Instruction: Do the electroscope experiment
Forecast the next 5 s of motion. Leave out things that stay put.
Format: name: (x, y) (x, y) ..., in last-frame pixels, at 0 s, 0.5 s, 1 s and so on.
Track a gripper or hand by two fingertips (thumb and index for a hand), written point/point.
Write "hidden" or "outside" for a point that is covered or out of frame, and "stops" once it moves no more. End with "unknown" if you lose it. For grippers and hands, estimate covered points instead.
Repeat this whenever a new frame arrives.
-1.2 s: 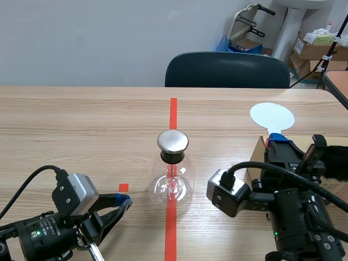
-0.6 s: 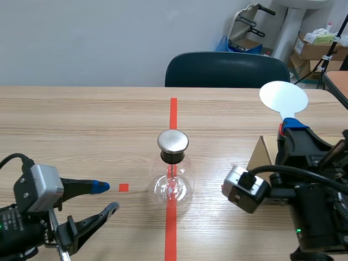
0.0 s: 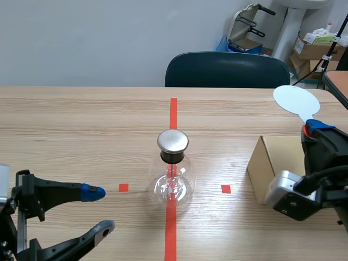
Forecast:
white paddle with red tab: (299, 108) (296, 149) (298, 173) (300, 181) (307, 194) (311, 206) (310, 212) (309, 215) (309, 215) (307, 214) (290, 171)
human hand: outside outside outside outside outside outside outside outside (339, 243)/(337, 254) (319, 213)/(321, 222) (302, 161)/(315, 170)
robot's left gripper: (103, 196)/(111, 220) (83, 196)/(88, 223) (67, 210)/(66, 244) stops
robot's right gripper: (308, 130)/(309, 129) (305, 173)/(306, 173) (308, 206)/(308, 205) (310, 204)/(310, 203) (298, 220)/(323, 184) (299, 207)/(334, 168) (299, 216)/(336, 177) stops

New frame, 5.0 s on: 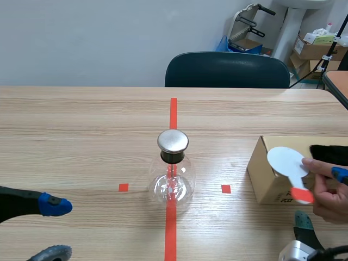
robot's left gripper: (67, 210)/(67, 243) (67, 210)/(67, 243) (67, 210)/(67, 243) (67, 210)/(67, 243) (66, 201)/(68, 232) (86, 171)/(97, 189) (51, 133)/(68, 142) (21, 138)/(48, 152) (5, 144)/(33, 160) outside/(25, 175) outside/(25, 176)
robot's right gripper: (300, 216)/(337, 177) (300, 216)/(337, 177) (300, 216)/(337, 177) (300, 216)/(337, 177) (311, 260)/outside (285, 213)/(340, 154) (227, 159)/(268, 94) (201, 144)/(247, 83) (204, 149)/(249, 88) (200, 142)/(247, 79) (200, 142)/(247, 79)

